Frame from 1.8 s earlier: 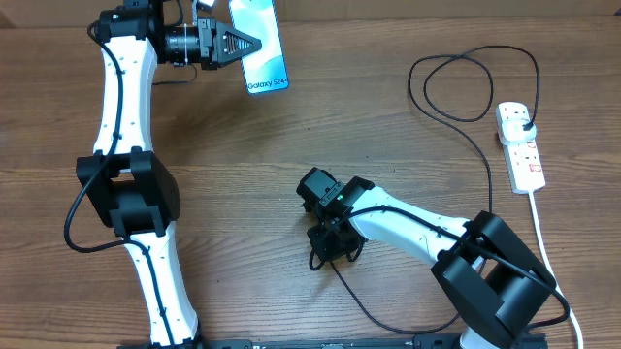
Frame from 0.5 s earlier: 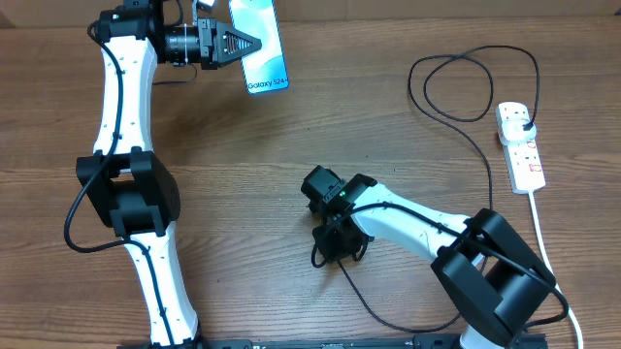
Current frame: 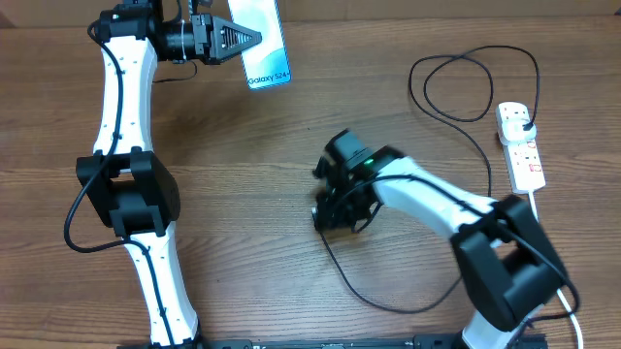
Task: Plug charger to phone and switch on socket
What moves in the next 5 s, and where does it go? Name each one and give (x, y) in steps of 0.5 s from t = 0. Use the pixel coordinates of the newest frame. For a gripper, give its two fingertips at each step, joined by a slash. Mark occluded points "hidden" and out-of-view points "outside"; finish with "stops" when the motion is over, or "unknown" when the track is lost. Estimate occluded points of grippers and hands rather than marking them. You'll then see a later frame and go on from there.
Galaxy S24+ phone: (259, 37) (259, 21) (294, 9) (300, 5) (312, 9) (331, 14) (348, 18) (351, 18) (358, 20) (363, 22) (363, 23)
black charger cable: (447, 158) (439, 153) (435, 146) (433, 130) (431, 129) stops
robot's left gripper: (260, 37)/(260, 37) (260, 18)/(260, 18) outside outside outside (345, 1)/(345, 1) (347, 4)/(347, 4) (352, 6)/(352, 6) (358, 9)/(358, 9) (363, 11)/(363, 11) (363, 13)/(363, 13)
robot's right gripper: (319, 227)/(319, 227) (313, 191)/(313, 191) (309, 166)/(309, 166) (317, 118)/(317, 118) (319, 122)/(319, 122) (333, 120)/(333, 120) (354, 110)/(354, 110) (353, 108)/(353, 108) (352, 111)/(352, 111) (353, 107)/(353, 107) (361, 100)/(361, 100)

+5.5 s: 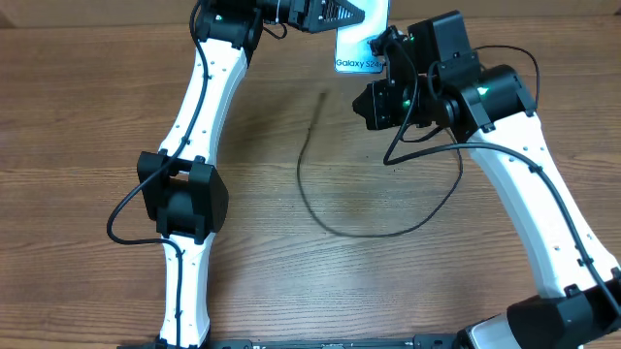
Galaxy S24+ phone: (362, 24) (342, 23) (279, 26) (257, 59) (245, 75) stops
black charger cable: (428, 127) (427, 127) (427, 127) (427, 127) (427, 127) (427, 127) (427, 127) (427, 129) (430, 134) (436, 148) (437, 150)
robot's left gripper: (362, 16)/(362, 16) (350, 10)/(350, 10) (276, 15)/(276, 15) (257, 59)/(257, 59) (245, 76)/(245, 76) stops
robot's right gripper: (357, 107)/(357, 107) (351, 123)/(368, 121) (330, 122)/(372, 124) (315, 123)/(355, 128) (295, 74)/(337, 80) (293, 73)/(333, 86) (298, 96)/(323, 103) (298, 132)/(314, 135) (309, 155)/(309, 155) (315, 212)/(315, 212) (302, 213)/(346, 207)

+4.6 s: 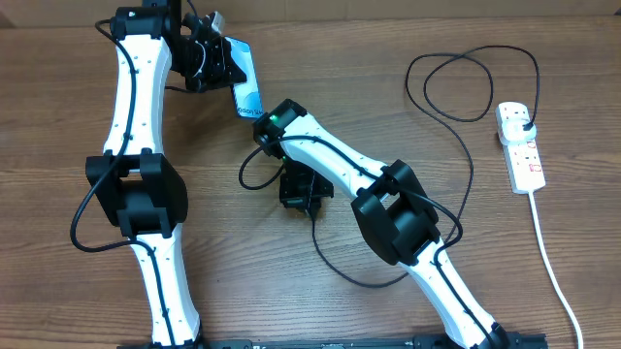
Galaxy S24+ phone: (244, 78) (244, 77) (244, 77) (244, 77) (244, 77) (244, 77) (244, 77) (251, 63) (258, 49) (265, 36) (265, 35)
black charger cable: (437, 150) (437, 150) (437, 149) (438, 148) (438, 148) (438, 148) (438, 147) (432, 141) (427, 134) (422, 128) (420, 127)
robot's left gripper: (244, 79)/(244, 79) (244, 78)/(244, 78) (244, 78)/(244, 78) (244, 78)/(244, 78) (244, 78)/(244, 78) (244, 78)/(244, 78) (246, 77)/(246, 77) (268, 38)/(268, 37) (266, 34)/(266, 34) stops
robot's right gripper: (317, 216)/(317, 216) (300, 209)/(344, 203) (322, 174)/(332, 174) (316, 174)/(324, 174) (317, 172)/(325, 172) (319, 169)/(325, 169) (320, 166)/(320, 166) (305, 127)/(305, 127) (286, 116)/(286, 116) (281, 104)/(281, 104) (279, 104)/(279, 104)

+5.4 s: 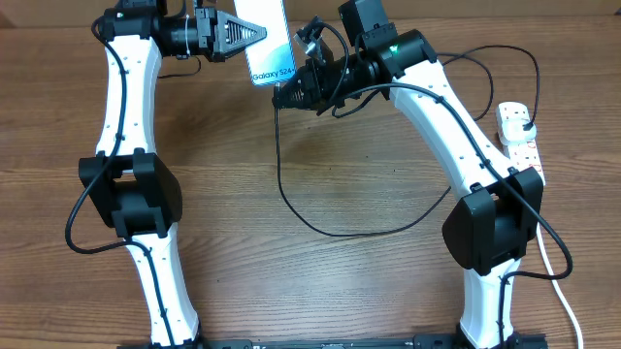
Galaxy S24+ phone: (265, 35) (265, 35) (267, 35) (256, 53) (245, 73) (242, 77) (242, 77) (242, 77) (242, 77) (242, 77) (247, 71)
black charger cable: (419, 127) (418, 127) (418, 127) (432, 142) (446, 156) (450, 160) stops
robot's left gripper: (265, 33)/(265, 33) (265, 32)/(265, 32) (268, 32)/(268, 32) (254, 60)/(254, 59) (243, 76)/(243, 76) stops
robot's right gripper: (277, 103)/(277, 103) (275, 103)/(275, 103) (278, 105)/(278, 105) (305, 164)/(305, 164) (316, 207)/(316, 207) (323, 248)/(353, 244) (334, 231)/(364, 224) (310, 251)/(330, 241) (324, 253)/(333, 247) (326, 249)/(329, 247) (324, 244)/(327, 242)

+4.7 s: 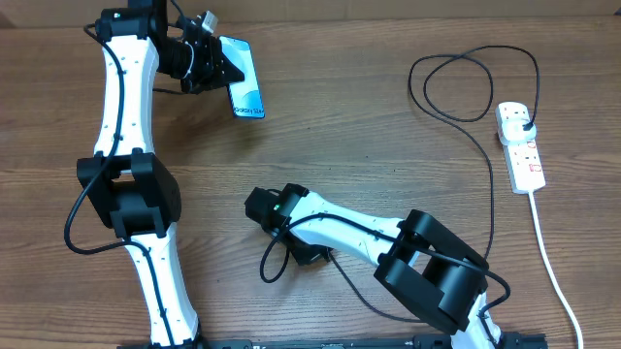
Galaxy S24+ phone: (242, 77) (251, 66) (259, 56) (267, 49) (289, 53) (293, 54) (295, 55) stops
black charger cable: (453, 163) (450, 160) (447, 156) (439, 145) (431, 137) stops
robot's left gripper: (242, 77)/(242, 77) (242, 77)/(242, 77) (259, 61)/(259, 61) (266, 46)/(266, 46) (294, 53)/(294, 53) (293, 53)/(293, 53) (298, 54)/(298, 54) stops
robot's right gripper: (324, 247)/(327, 246) (325, 243)/(325, 243) (317, 233)/(317, 233) (310, 162)/(310, 162) (297, 137)/(297, 137) (306, 127)/(306, 127) stops

